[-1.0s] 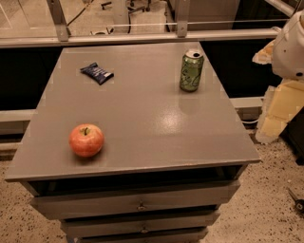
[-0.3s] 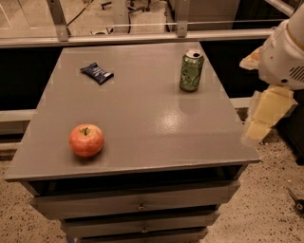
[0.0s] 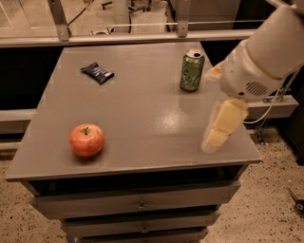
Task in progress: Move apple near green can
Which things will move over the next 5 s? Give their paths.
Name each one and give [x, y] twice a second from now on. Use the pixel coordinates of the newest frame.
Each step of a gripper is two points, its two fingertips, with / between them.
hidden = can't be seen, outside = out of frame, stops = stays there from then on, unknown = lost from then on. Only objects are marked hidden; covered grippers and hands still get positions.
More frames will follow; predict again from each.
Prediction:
red apple: [86, 140] [86, 140] [86, 140] [86, 140] [86, 140] [86, 141] [83, 144] [121, 132] [133, 128] [155, 119] [191, 106]
robot gripper: [207, 149]/[205, 76] [157, 158]/[161, 90] [120, 169]/[128, 104] [102, 173]/[115, 110] [87, 172]/[104, 112] [76, 169]/[92, 121] [71, 160]/[83, 130] [109, 147]/[121, 118] [122, 142]/[133, 114] [143, 132]/[154, 106] [179, 119]/[191, 93]

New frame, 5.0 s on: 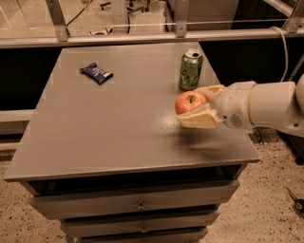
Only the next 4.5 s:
red apple: [191, 106] [217, 97] [230, 88] [221, 84] [214, 82] [210, 82] stops
robot gripper: [179, 119]/[191, 93] [205, 109]/[217, 85] [217, 99]/[229, 77] [209, 92]/[221, 73] [202, 90]/[214, 72] [198, 90]/[210, 72] [197, 90]/[209, 73] [195, 98]/[218, 69] [199, 104]/[229, 66] [209, 103]/[240, 56]

